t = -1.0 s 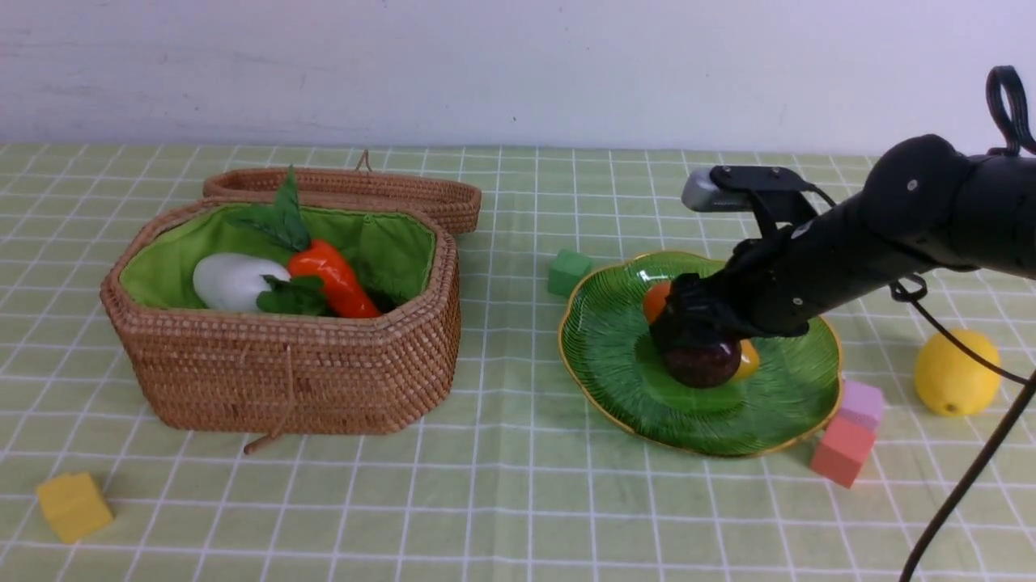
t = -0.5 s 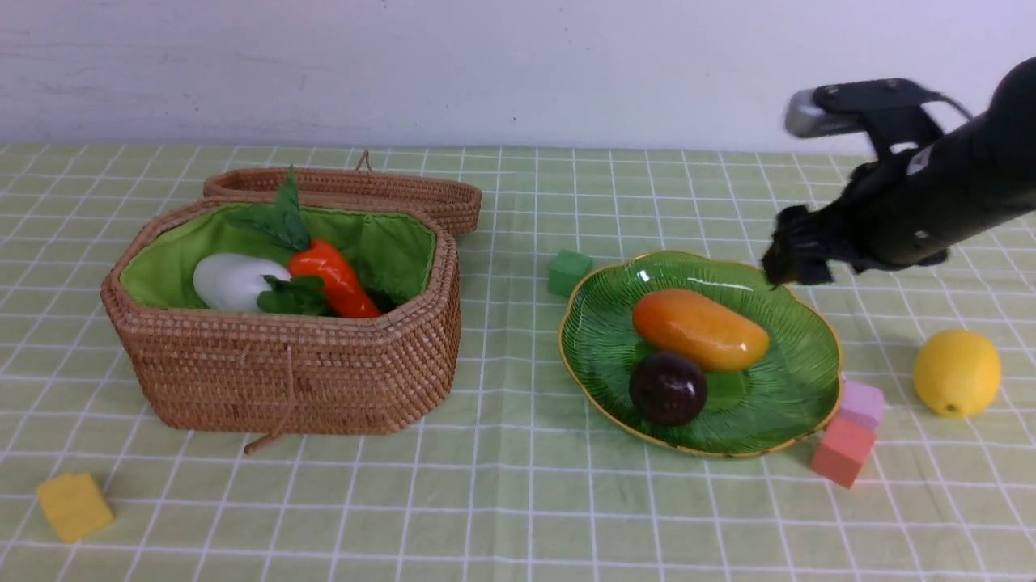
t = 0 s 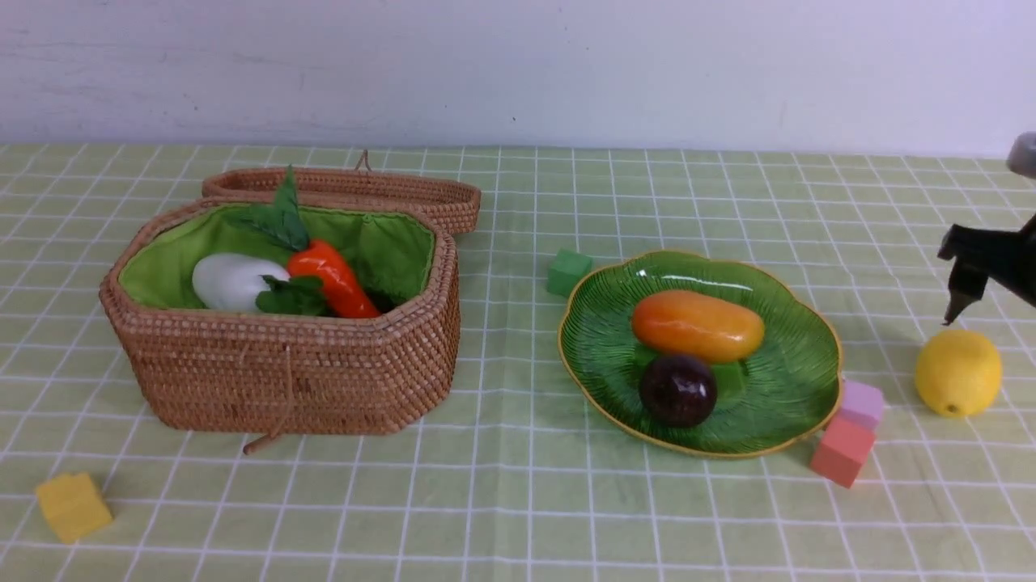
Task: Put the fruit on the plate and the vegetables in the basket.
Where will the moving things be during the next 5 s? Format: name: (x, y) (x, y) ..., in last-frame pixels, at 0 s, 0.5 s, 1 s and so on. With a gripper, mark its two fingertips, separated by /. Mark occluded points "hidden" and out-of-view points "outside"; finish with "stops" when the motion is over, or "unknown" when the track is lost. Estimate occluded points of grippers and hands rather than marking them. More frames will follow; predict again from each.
yellow lemon: (957, 373) (964, 372) (860, 336) (774, 338) (751, 378) (753, 378) (753, 382) stops
orange mango: (698, 327) (698, 327) (697, 327) (689, 322) (677, 315) stops
robot's right gripper: (954, 311)/outside (937, 367)/(1015, 390) (827, 253)/(896, 277) (734, 335)/(799, 362) (769, 291)/(845, 319) outside outside outside outside stops

